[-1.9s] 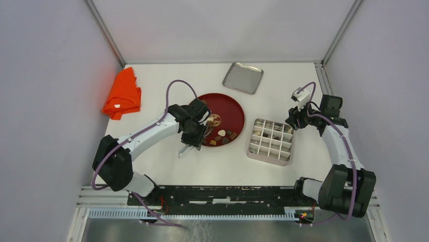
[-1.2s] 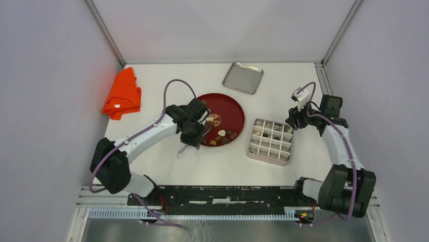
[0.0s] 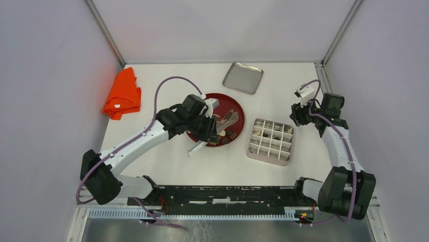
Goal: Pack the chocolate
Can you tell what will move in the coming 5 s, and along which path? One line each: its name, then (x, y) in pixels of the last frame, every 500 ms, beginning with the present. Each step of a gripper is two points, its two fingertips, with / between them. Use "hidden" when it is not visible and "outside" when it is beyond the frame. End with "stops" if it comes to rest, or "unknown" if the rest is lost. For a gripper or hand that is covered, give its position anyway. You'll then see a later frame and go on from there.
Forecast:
metal tongs with white handle: (213, 133) (246, 140) (263, 145) (266, 146) (267, 146) (266, 146) (262, 143) (251, 139) (223, 133) (208, 133) (202, 135)
brown chocolate piece: (234, 115) (270, 125) (286, 132) (288, 133) (288, 134) (288, 137) stops
robot's left gripper: (213, 140)/(218, 141) (248, 148)/(252, 150) (263, 151)/(267, 154) (263, 152)/(268, 154) (264, 152)/(269, 155) (263, 153)/(269, 156) (264, 151)/(269, 154) (249, 145)/(254, 147) (220, 136)/(226, 138) (206, 140)/(211, 142) (199, 140)/(205, 142)
robot's right gripper: (290, 116)/(299, 110) (301, 109)/(313, 106) (303, 108)/(315, 105) (303, 108)/(315, 105) (303, 108)/(315, 105) (303, 108)/(315, 106) (302, 108)/(314, 106) (300, 109)/(312, 106) (292, 116)/(301, 111) stops

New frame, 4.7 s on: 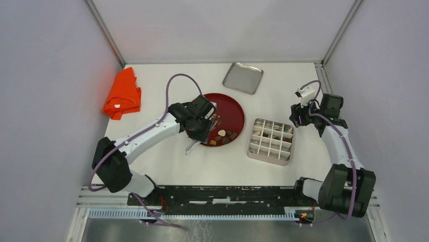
robot's left gripper: (201, 140)/(207, 142) (197, 140)/(203, 142) (195, 140)/(202, 142) (193, 143)/(200, 145) (193, 142)/(198, 143) (191, 144)/(196, 145) (201, 139)/(205, 140) (200, 134)/(204, 135) (201, 136)/(208, 137) (201, 137)/(207, 138) (201, 140)/(207, 142)

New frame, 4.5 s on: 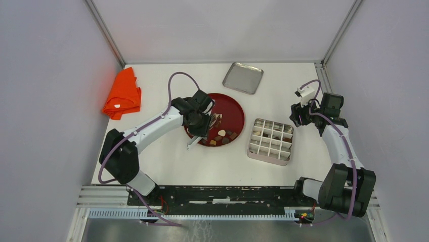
metal tongs with white handle: (204, 132) (204, 133) (203, 135) (203, 136) (202, 135) (215, 142) (227, 152) (230, 151) stops
caramel chocolate piece: (215, 124) (215, 124) (215, 124) (215, 124) (214, 120) (234, 127) (252, 139) (254, 138) (255, 137) (255, 138) (254, 140)
robot's left gripper: (201, 137)/(207, 139) (201, 140)/(207, 142) (201, 141)/(207, 143) (201, 143)/(207, 144) (200, 140)/(205, 142) (208, 139)/(212, 140) (226, 159)/(230, 161) (233, 153)/(237, 156) (230, 155)/(235, 159) stops

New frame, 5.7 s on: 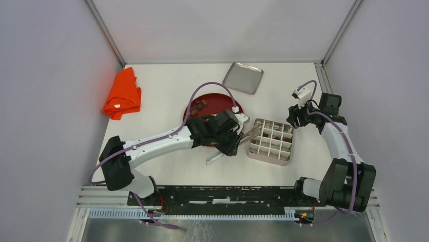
metal tongs with white handle: (233, 144) (216, 134) (205, 131) (200, 126) (200, 122) (200, 122) (200, 122) (200, 122) stops
robot's left gripper: (232, 150)/(236, 153) (209, 141)/(214, 142) (200, 136)/(204, 139) (197, 127)/(201, 131) (196, 124)/(200, 129) (195, 123)/(200, 127) (196, 124)/(200, 128) (196, 125)/(200, 129) (197, 130)/(201, 132) stops

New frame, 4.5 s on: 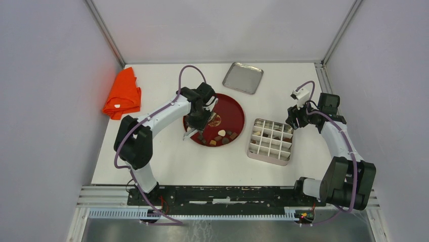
metal tongs with white handle: (200, 125) (199, 125) (198, 127) (204, 131) (210, 135) (215, 137) (215, 138) (213, 139) (212, 139) (211, 140) (213, 143)
divided tin box: (271, 142) (271, 142) (271, 142) (271, 142) (271, 142) (271, 142) (271, 142) (272, 141) (274, 137) (275, 128) (271, 134)
brown chocolate piece: (288, 140) (288, 140) (288, 140) (288, 140) (288, 140) (288, 140) (288, 140) (288, 138) (290, 135) (292, 127) (287, 132)
caramel chocolate piece: (253, 141) (253, 141) (253, 141) (253, 141) (253, 141) (253, 141) (253, 141) (254, 141) (257, 140) (257, 132) (253, 138)
white chocolate piece: (212, 114) (212, 114) (212, 110) (222, 112) (232, 115) (239, 117) (240, 116) (239, 116) (238, 117) (237, 118) (240, 123)
robot's left gripper: (197, 132)/(202, 134) (197, 131)/(201, 133) (196, 131)/(201, 133) (198, 130)/(202, 131) (205, 132)/(209, 134) (216, 143)/(219, 145) (215, 143)/(218, 146) (214, 144)/(217, 147) (213, 145)/(216, 147) (211, 145)/(214, 147) (213, 149)/(217, 152)
robot's right gripper: (286, 121)/(295, 115) (286, 121)/(294, 115) (286, 121)/(294, 115) (285, 121)/(294, 115) (285, 121)/(293, 115) (283, 122)/(291, 114) (278, 126)/(279, 116) (277, 125)/(277, 120) (278, 120)/(278, 120) (281, 104)/(281, 104) (276, 114)/(276, 114)

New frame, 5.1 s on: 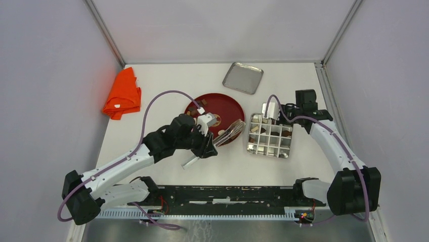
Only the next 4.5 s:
metal tongs with white handle: (214, 144) (216, 147) (223, 153) (231, 155) (232, 155) (233, 154) (233, 153) (231, 149) (215, 138) (205, 138)
divided tin box: (270, 136) (268, 141) (266, 146) stops
brown chocolate piece: (286, 133) (283, 138) (282, 142) stops
caramel chocolate piece: (252, 140) (250, 146) stops
white chocolate piece: (241, 124) (244, 130) (251, 140) (259, 145) (260, 146) (261, 147) stops
robot's left gripper: (214, 150)/(217, 153) (216, 153)/(220, 156) (221, 161)/(224, 164) (229, 161)/(232, 165) (231, 159)/(234, 163) (231, 159)/(234, 163) (231, 159)/(234, 164) (230, 154)/(233, 157) (210, 139)/(214, 142) (202, 145)/(206, 148)
robot's right gripper: (275, 115)/(275, 115) (269, 125)/(269, 125) (267, 126)/(268, 116) (268, 125)/(271, 114) (273, 130)/(277, 119) stops

